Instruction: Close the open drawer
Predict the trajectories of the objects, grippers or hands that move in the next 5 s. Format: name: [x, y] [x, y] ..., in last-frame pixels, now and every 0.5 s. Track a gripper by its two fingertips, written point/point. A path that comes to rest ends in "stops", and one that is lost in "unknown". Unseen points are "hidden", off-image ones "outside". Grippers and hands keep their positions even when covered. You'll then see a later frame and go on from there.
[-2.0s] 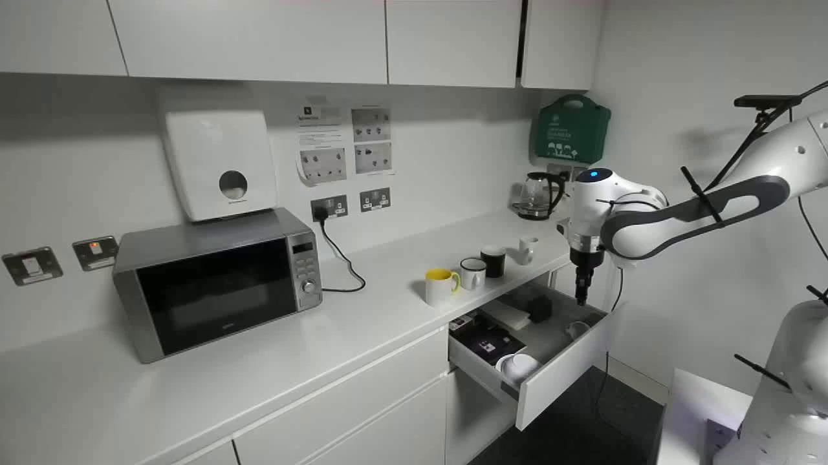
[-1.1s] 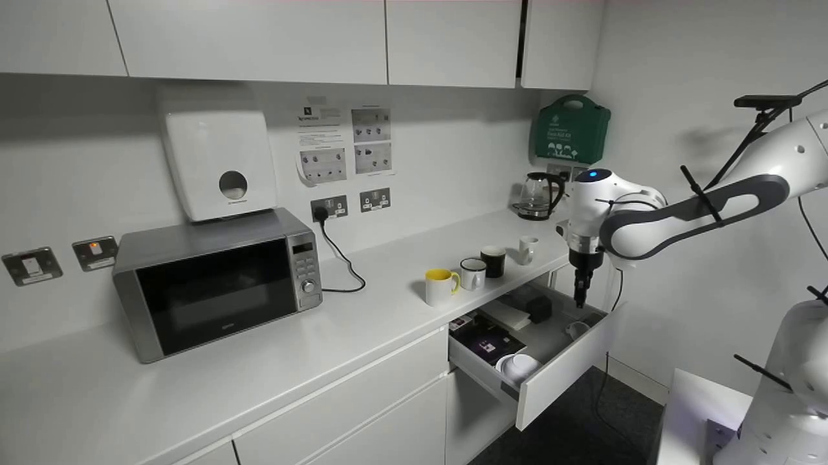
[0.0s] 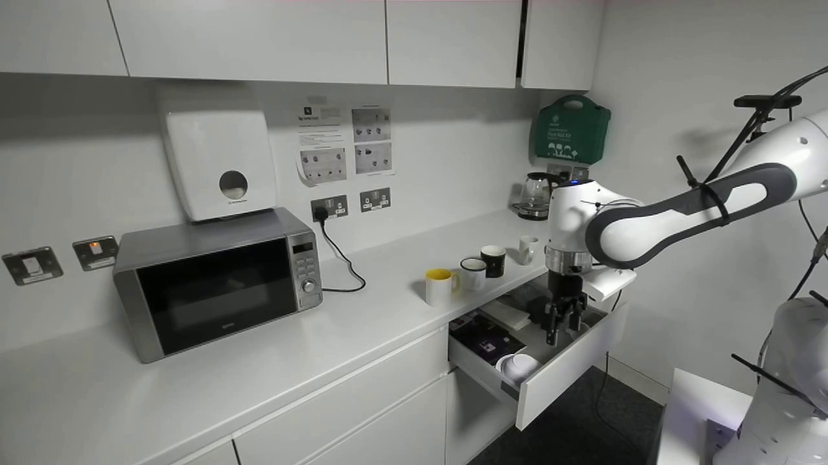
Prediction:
white drawer: [534, 349] [534, 349] [534, 349] [534, 348] [534, 348] [532, 347] [524, 342] [513, 334] [510, 331] stops
gripper: [572, 330]/[551, 345] [575, 351]/[553, 366] [583, 370]/[561, 387] [579, 382]/[557, 398] [568, 387]/[545, 402] [555, 382]/[535, 397] [539, 367]/[519, 381] [522, 349]/[501, 361] [523, 353]/[503, 365] [516, 352]/[496, 365] [511, 354]/[491, 367]

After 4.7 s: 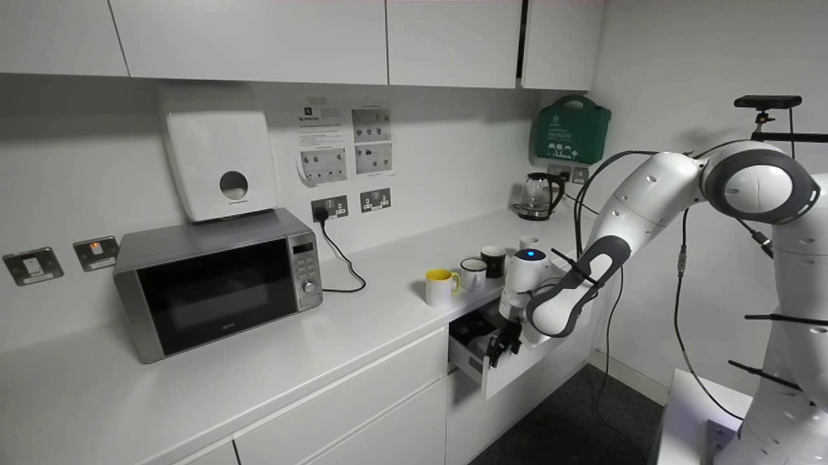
white drawer: [508, 331] [504, 328] [500, 325] [495, 322] [493, 320] [491, 318] [489, 317] stops
gripper: [512, 352]/[492, 364] [509, 354]/[490, 367] [500, 344]/[482, 356] [494, 337]/[475, 350] [492, 339]/[473, 352] [487, 336]/[469, 349] [483, 335]/[465, 348] stops

